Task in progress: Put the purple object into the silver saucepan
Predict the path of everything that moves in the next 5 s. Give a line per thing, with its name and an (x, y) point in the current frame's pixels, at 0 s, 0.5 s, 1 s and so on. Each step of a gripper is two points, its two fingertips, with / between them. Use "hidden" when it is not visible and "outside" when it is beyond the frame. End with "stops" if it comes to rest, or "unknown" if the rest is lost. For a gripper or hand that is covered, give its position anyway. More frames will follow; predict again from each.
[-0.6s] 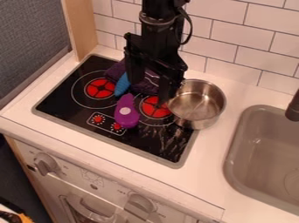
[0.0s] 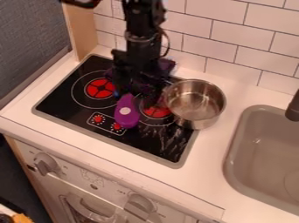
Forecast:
purple toy eggplant: (127, 112) (128, 115) (130, 118) (132, 121) (135, 122) (133, 122) (132, 123) (137, 119) (160, 97) (185, 82) (188, 97)
black robot gripper: (119, 94)/(149, 106) (122, 96)/(144, 106) (125, 99)/(140, 105) (128, 102)/(136, 104) (139, 101)/(149, 106) (131, 112)/(153, 123) (126, 118)/(148, 129) (130, 115)/(149, 124) (155, 90)/(174, 101) (181, 74)/(200, 85) (178, 89)/(200, 102)

